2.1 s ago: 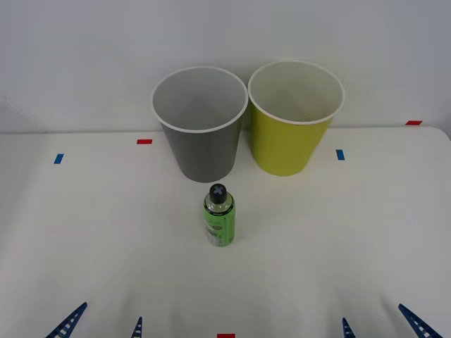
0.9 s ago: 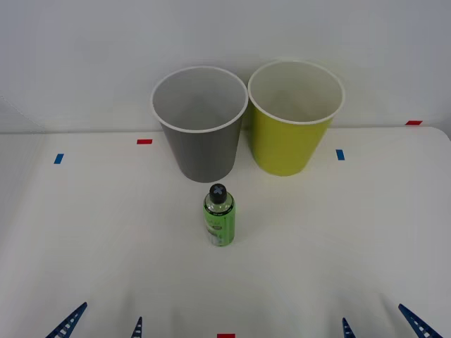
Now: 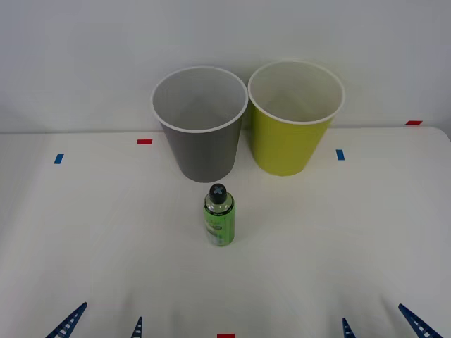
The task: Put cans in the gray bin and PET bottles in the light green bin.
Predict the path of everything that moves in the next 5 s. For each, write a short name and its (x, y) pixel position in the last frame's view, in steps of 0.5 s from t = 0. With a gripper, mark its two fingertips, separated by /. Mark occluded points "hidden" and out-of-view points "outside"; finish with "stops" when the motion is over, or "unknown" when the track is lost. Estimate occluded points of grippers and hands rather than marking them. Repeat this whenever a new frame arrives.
green-labeled PET bottle with black cap: (219, 216) (219, 216) (219, 216) (219, 216) (219, 216) (219, 216) (219, 216) (218, 217) (215, 216) (190, 206) (156, 165)
left gripper: (86, 303)/(141, 317) (89, 303)/(143, 318) (119, 269)/(168, 293) (149, 238)/(193, 264) (173, 216)/(215, 242) (193, 201)/(235, 226) (202, 196)/(240, 216) (206, 196)/(238, 210) (206, 195)/(233, 206) (187, 189)/(210, 197) (158, 149)/(181, 156)

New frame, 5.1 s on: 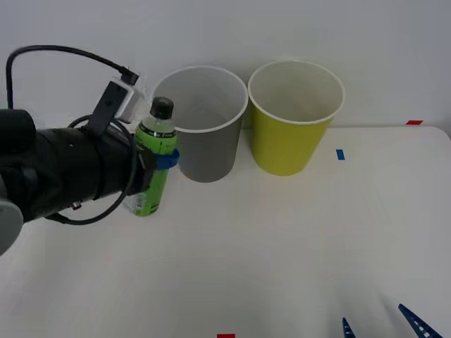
green-labeled PET bottle with black cap: (151, 160) (154, 97) (201, 62) (259, 35) (307, 23) (320, 34) (319, 38) (300, 74) (280, 119) (292, 121) (292, 121)
left gripper: (154, 144)/(177, 151) (158, 83)/(181, 87) (206, 47)/(229, 50) (264, 18)/(287, 19) (312, 0)/(335, 3) (322, 10)/(344, 15) (317, 12)/(344, 20) (298, 6)/(338, 19) (260, 6)/(313, 25) (197, 31)/(251, 56) (145, 81)/(199, 101)

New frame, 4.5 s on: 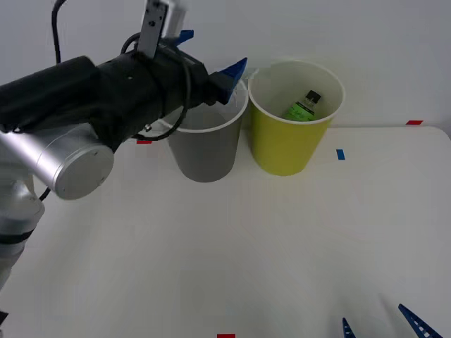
left gripper: (193, 32)/(247, 58) (141, 84)/(195, 104) (101, 133)/(156, 147) (78, 184)/(132, 193) (76, 241)/(129, 250) (74, 299)/(127, 307) outside outside outside outside outside

